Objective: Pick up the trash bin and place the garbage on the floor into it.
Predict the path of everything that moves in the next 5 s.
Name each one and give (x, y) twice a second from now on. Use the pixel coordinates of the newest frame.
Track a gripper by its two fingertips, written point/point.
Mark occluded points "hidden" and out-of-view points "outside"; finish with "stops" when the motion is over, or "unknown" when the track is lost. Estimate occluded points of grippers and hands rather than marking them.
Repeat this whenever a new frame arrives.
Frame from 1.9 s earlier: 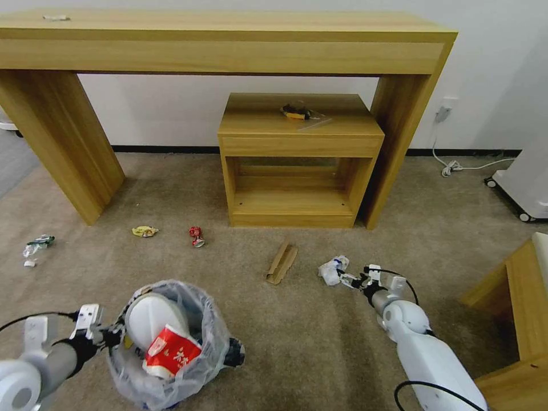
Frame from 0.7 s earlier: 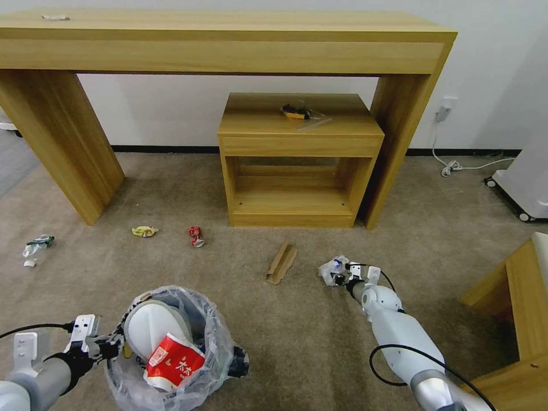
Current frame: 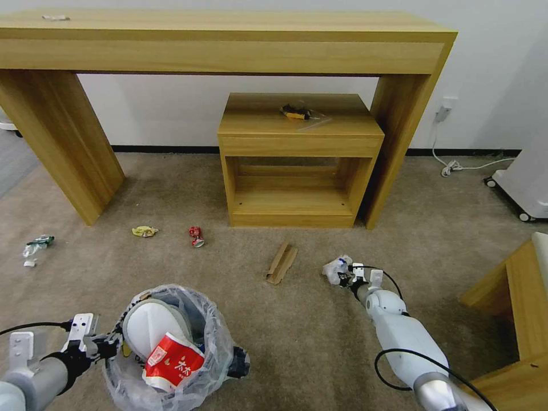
trash bin with plastic liner: (168, 349) (185, 338) (200, 317) (218, 290) (242, 277) (249, 277) (244, 278) (221, 288) (192, 302) (166, 329) (157, 353)
crumpled white plastic bag: (337, 269) (346, 252) (343, 226) (305, 210) (258, 232) (250, 252) (252, 272) (236, 287) (210, 298) (187, 322) (179, 348)
robot's left gripper: (132, 329)/(132, 329) (142, 321)/(142, 321) (171, 284)/(172, 284) (185, 272)/(185, 272) (217, 255)/(217, 255) (217, 256)/(217, 256) (212, 256)/(212, 256) (193, 263)/(193, 263) (169, 271)/(169, 272) (134, 307)/(134, 307) (123, 335)/(123, 335)
robot's right gripper: (341, 273)/(341, 273) (353, 269)/(353, 269) (358, 226)/(358, 226) (309, 205)/(309, 206) (257, 236)/(257, 236) (256, 249)/(256, 249) (264, 252)/(255, 259) (302, 218)/(276, 231) (380, 230)/(345, 238) (388, 240)/(351, 245) (396, 245)/(358, 248)

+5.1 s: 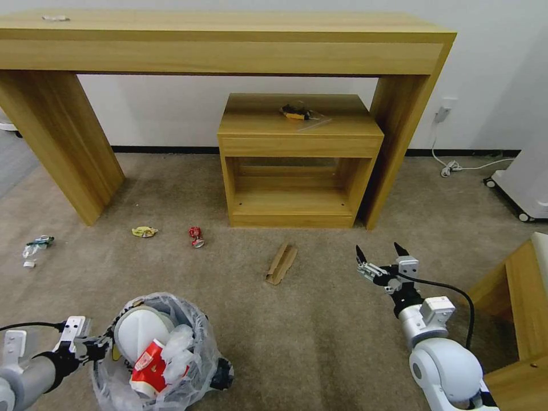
trash bin with plastic liner: (155, 356) (157, 355) (160, 354) (162, 354) (163, 361) (164, 366) (162, 364) (161, 362) (164, 359) (166, 357) (167, 355)
crumpled white plastic bag: (178, 353) (181, 353) (184, 354) (185, 353) (187, 363) (188, 370) (186, 367) (186, 363) (189, 359) (190, 356) (191, 354)
brown cardboard piece: (282, 263) (283, 265) (289, 271) (302, 282) (318, 292) (331, 300) stops
crushed red can: (196, 237) (197, 238) (200, 244) (211, 252) (223, 260) (233, 267) stops
robot's left gripper: (124, 334)/(124, 334) (127, 333)/(127, 333) (129, 333)/(129, 333) (131, 332)/(131, 332) (131, 344)/(131, 344) (131, 355)/(131, 355) (128, 349)/(128, 349) (130, 343)/(130, 343) (134, 339)/(134, 339) (135, 333)/(135, 333) (136, 332)/(136, 332)
robot's right gripper: (396, 244)/(357, 247) (393, 245)/(355, 247) (391, 246)/(353, 248) (387, 249)/(350, 251) (383, 252)/(346, 254) (377, 264)/(344, 263) (365, 296)/(337, 288) (352, 304)/(332, 297) (337, 297)/(331, 295) (338, 290)/(338, 290) (347, 296)/(343, 295)

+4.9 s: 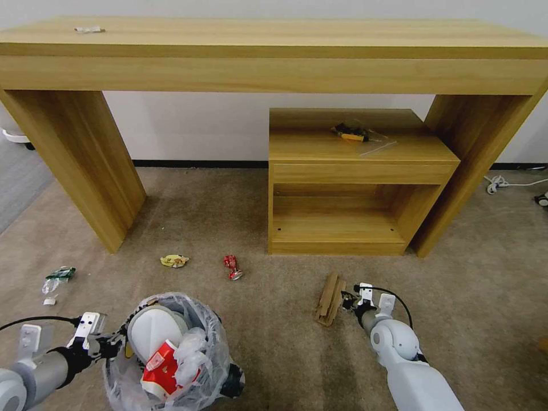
trash bin with plastic liner: (167, 355) (169, 354) (174, 351) (177, 346) (181, 341) (194, 316) (214, 291) (233, 275) (248, 266) (246, 266) (238, 271)
crumpled white plastic bag: (191, 354) (193, 354) (198, 350) (201, 344) (204, 338) (216, 314) (234, 291) (253, 276) (268, 269) (265, 270) (258, 274)
brown cardboard piece: (330, 300) (330, 300) (330, 299) (333, 296) (336, 293) (334, 255) (306, 216) (266, 211) (237, 228) (240, 241) (233, 247)
robot's left gripper: (137, 332)/(137, 332) (138, 330)/(138, 330) (144, 326)/(144, 326) (145, 324)/(145, 324) (151, 313)/(151, 313) (164, 284)/(164, 284) (184, 268)/(184, 268) (211, 253)/(211, 253) (223, 241)/(223, 241) (220, 238)/(220, 238) (210, 247)/(211, 247)
robot's right gripper: (345, 293)/(343, 293) (348, 299)/(332, 294) (345, 300)/(322, 293) (334, 298)/(324, 295) (332, 289)/(331, 289) (333, 257)/(333, 257) (300, 214)/(299, 214) (259, 204)/(259, 205) (232, 239)/(231, 239) (239, 246)/(237, 248) (244, 240)/(228, 252)

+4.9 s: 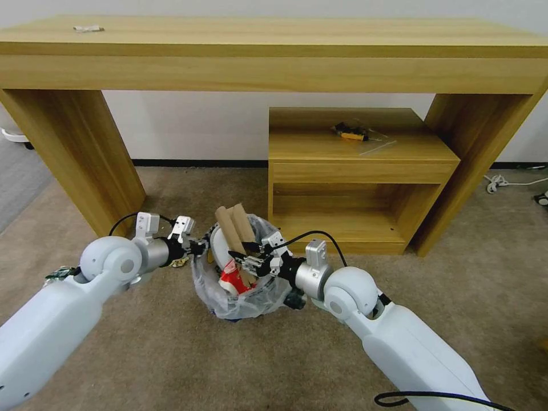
trash bin with plastic liner: (242, 268) (221, 282) (190, 302) (158, 325) (152, 346) (153, 352) (154, 357) (153, 358) stops
crumpled white plastic bag: (262, 272) (244, 281) (217, 298) (187, 317) (184, 336) (185, 342) (186, 347) stops
brown cardboard piece: (238, 243) (213, 260) (181, 282) (146, 304) (141, 326) (142, 334) (142, 340) (140, 342) (139, 341) stops
crushed red can: hidden hidden hidden (233, 267) (233, 267) (238, 267) (245, 267) (257, 268) (277, 277) (294, 289) (299, 295)
robot's left gripper: (215, 245)/(215, 245) (193, 258)/(193, 258) (164, 270)/(165, 270) (128, 301)/(128, 301) (122, 321)/(122, 321) (124, 325)/(124, 325) (121, 338)/(122, 338) (121, 340)/(121, 340) (121, 340)/(121, 340) (121, 340)/(121, 340) (117, 339)/(117, 339)
robot's right gripper: (244, 242)/(230, 252) (264, 227)/(235, 246) (326, 221)/(297, 232) (357, 242)/(326, 249) (369, 247)/(337, 250) (359, 242)/(327, 247) (350, 242)/(318, 248) (345, 245)/(313, 250) (344, 247)/(312, 252) (341, 254)/(310, 258) (331, 282)/(305, 287)

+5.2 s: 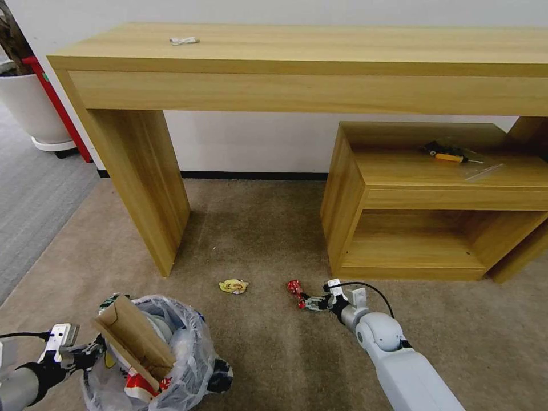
trash bin with plastic liner: (148, 358) (151, 359) (146, 363) (147, 362) (148, 361) (154, 354) (176, 337) (203, 300) (220, 273) (224, 270) (225, 273)
crumpled white plastic bag: (181, 349) (183, 350) (179, 356) (180, 355) (181, 353) (187, 346) (206, 325) (230, 293) (244, 267) (246, 266) (247, 271)
brown cardboard piece: (134, 341) (137, 341) (131, 349) (132, 348) (132, 347) (139, 339) (165, 315) (190, 279) (203, 254) stops
crushed red can: (298, 295) (298, 295) (298, 295) (298, 294) (298, 294) (299, 280) (295, 242) (270, 213) (232, 214) (227, 225) (231, 237)
robot's left gripper: (116, 340)/(116, 340) (118, 342)/(118, 342) (112, 350)/(112, 350) (113, 349)/(113, 349) (114, 348)/(114, 348) (119, 339)/(119, 339) (146, 312)/(146, 312) (178, 274)/(178, 274) (191, 248)/(191, 248) (202, 246)/(202, 246) (197, 250)/(197, 250)
robot's right gripper: (327, 287)/(302, 294) (321, 300)/(298, 309) (313, 297)/(291, 307) (309, 300)/(291, 308) (301, 300)/(292, 304) (304, 285)/(300, 286) (296, 244)/(293, 246) (269, 216)/(266, 219) (230, 220)/(226, 223) (229, 236)/(224, 241) (241, 232)/(221, 251)

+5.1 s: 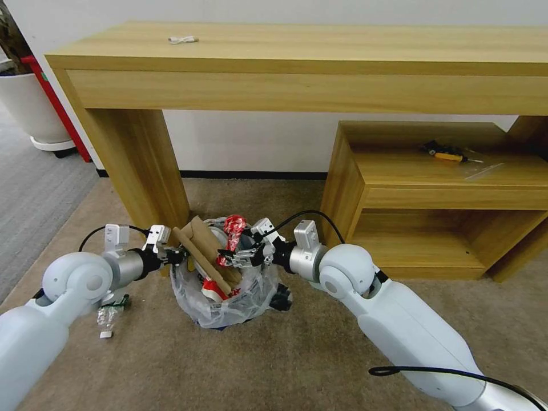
trash bin with plastic liner: (225, 273) (211, 288) (197, 302) (184, 318) (170, 333) (156, 349) (151, 355) (151, 355) (148, 358) (145, 362) (145, 362)
crumpled white plastic bag: (247, 271) (236, 284) (225, 296) (213, 311) (200, 326) (188, 341) (183, 348) (183, 348) (181, 352) (178, 356) (178, 356)
brown cardboard piece: (207, 254) (194, 269) (180, 283) (165, 299) (149, 317) (133, 335) (127, 342) (127, 343) (124, 348) (120, 352) (120, 353)
crushed red can: (232, 240) (222, 263) (211, 287) (199, 306) (187, 322) (174, 338) (169, 344) (169, 345) (167, 349) (164, 352) (164, 353)
robot's left gripper: (196, 250)/(196, 251) (193, 258)/(193, 258) (176, 276)/(177, 276) (140, 299)/(140, 299) (113, 338)/(113, 338) (118, 337)/(118, 337) (119, 338)/(119, 338) (120, 336)/(121, 336) (118, 344)/(118, 344) (113, 347)/(113, 347) (112, 352)/(112, 352)
robot's right gripper: (243, 231)/(220, 251) (240, 227)/(213, 251) (306, 207)/(278, 222) (349, 221)/(319, 232) (360, 251)/(326, 256) (355, 251)/(321, 256) (350, 253)/(316, 258) (346, 257)/(313, 262) (327, 263)/(298, 268) (317, 284)/(294, 295) (305, 281)/(286, 297)

